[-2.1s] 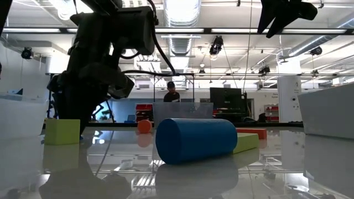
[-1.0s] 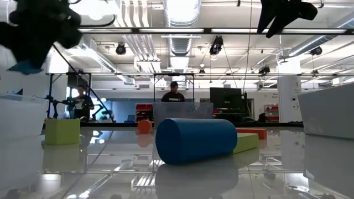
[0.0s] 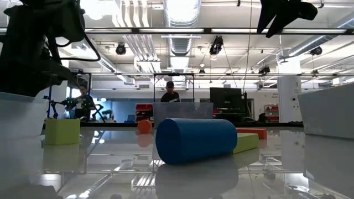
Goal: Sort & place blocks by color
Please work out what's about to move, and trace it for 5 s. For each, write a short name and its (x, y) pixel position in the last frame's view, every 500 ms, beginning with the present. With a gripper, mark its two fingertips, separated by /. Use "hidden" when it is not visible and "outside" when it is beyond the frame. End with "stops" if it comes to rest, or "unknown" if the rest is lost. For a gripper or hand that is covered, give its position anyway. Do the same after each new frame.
flat red block: (251, 133) (251, 133) (251, 133) (251, 133) (251, 133) (251, 133) (251, 133) (250, 132) (230, 99) (197, 62) (193, 70)
robot's left gripper: outside/(13, 117) (9, 110)/(25, 108) (39, 83)/(55, 76) (89, 46)/(99, 35) (129, 19)/(136, 6) (130, 19)/(137, 7) stops
robot's right gripper: (256, 30)/(264, 35) (252, 27)/(260, 32) (237, 12)/(244, 21) (233, 30)/(241, 39) (236, 63)/(247, 73) (242, 102)/(253, 108) (236, 128)/(246, 131) (241, 138)/(245, 139) (225, 98)/(231, 102) (192, 60)/(198, 64) (188, 66)/(193, 69)

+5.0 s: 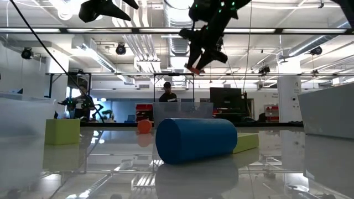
flat red block: (193, 70) (194, 99) hidden hidden hidden hidden hidden hidden hidden hidden hidden
robot's left gripper: (130, 19)/(137, 9) (132, 23)/(139, 14) (131, 28)/(138, 20) (131, 29)/(138, 21) (131, 29)/(138, 21) (133, 33)/(140, 25) (131, 61)/(139, 53) (127, 77)/(138, 69) (83, 65)/(94, 53) (66, 91)/(76, 82) (65, 113)/(74, 109)
robot's right gripper: (188, 66)/(193, 69) (190, 97)/(195, 98) (189, 102)/(193, 103) (193, 104)/(193, 103) (192, 106)/(192, 105) (190, 82)/(194, 84) (193, 24)/(198, 30) (210, 13)/(217, 22) (216, 20)/(223, 30) (213, 20)/(220, 30) (213, 20)/(220, 30)

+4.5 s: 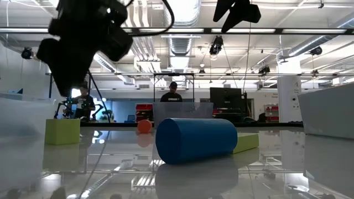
green cube: (63, 132) (62, 132) (62, 132) (61, 132) (108, 73) hidden hidden hidden hidden (249, 24) (313, 59)
robot's left gripper: (66, 91)/(76, 82) (65, 113)/(74, 109) (62, 119)/(71, 116) (58, 130)/(67, 127) (88, 99)/(94, 93) outside outside outside outside outside outside
robot's right gripper: (213, 20)/(220, 30) (213, 20)/(220, 30) (214, 20)/(220, 30) (214, 20)/(220, 30) (217, 7)/(221, 19) outside outside outside outside outside (316, 56)/(321, 60)

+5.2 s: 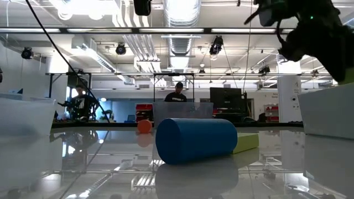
red cylinder: (144, 127) (144, 127) (144, 127) (144, 127) (144, 127) (144, 127) (144, 127) (144, 127) (144, 127) (143, 121) (147, 100)
robot's left gripper: outside outside outside outside (163, 25)/(170, 5) (135, 77)/(148, 67) (133, 104)/(147, 101) (136, 114)/(150, 112) (137, 125)/(151, 124) (136, 130)/(145, 130) (149, 89)/(156, 86)
robot's right gripper: (338, 76)/(345, 77) (319, 96)/(330, 98) (312, 98)/(326, 99) (308, 98)/(328, 99) (305, 88)/(325, 90) (278, 46)/(295, 52) (251, 19)/(264, 29) (253, 22)/(265, 31) (253, 22)/(265, 31) (253, 23)/(264, 31) outside/(225, 12)

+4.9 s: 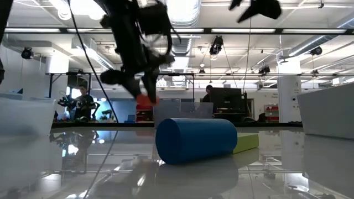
red cylinder: (147, 100) hidden hidden hidden hidden hidden (198, 17) (200, 57) (199, 84) (198, 101) (195, 109)
robot's left gripper: (143, 105)/(151, 103) outside outside outside outside outside outside outside outside outside outside
robot's right gripper: (230, 9)/(237, 20) outside outside outside outside outside (187, 13)/(189, 18) (190, 53)/(192, 56) (192, 90)/(193, 91) (191, 105)/(191, 105) (185, 108)/(186, 109)

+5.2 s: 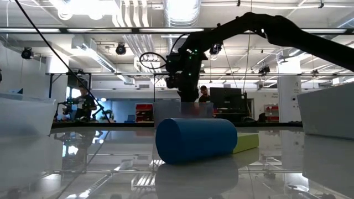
robot's left gripper: outside outside outside outside outside outside outside outside (167, 12)/outside (164, 48)/(183, 13) (186, 61)/(212, 34)
robot's right gripper: (184, 112)/(185, 113) (184, 117)/(185, 117) (184, 117)/(185, 117) (185, 95)/(187, 96) (189, 21)/(191, 27) outside outside outside outside outside outside

